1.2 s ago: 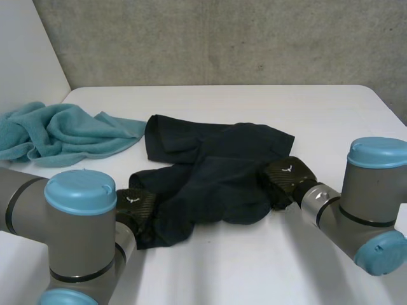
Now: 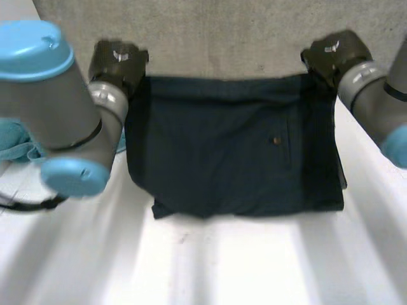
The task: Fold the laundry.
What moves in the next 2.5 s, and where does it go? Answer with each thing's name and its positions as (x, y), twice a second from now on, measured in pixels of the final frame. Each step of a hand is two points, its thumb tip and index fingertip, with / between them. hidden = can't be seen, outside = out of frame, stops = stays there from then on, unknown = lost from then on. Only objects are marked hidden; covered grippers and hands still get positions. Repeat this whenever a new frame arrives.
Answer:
dark navy shorts: (234, 145) (231, 163) (227, 180) (227, 195) (229, 207) (230, 200)
left robot hand: (140, 83)/(146, 70) (138, 151)/(144, 138) (136, 220)/(143, 207) (145, 208)/(157, 183) (162, 142)/(180, 97) (169, 169)/(183, 145)
right robot hand: (315, 81)/(308, 70) (315, 140)/(304, 126) (315, 198)/(300, 182) (318, 230)/(302, 214) (323, 245)/(306, 229) (328, 236)/(311, 219)

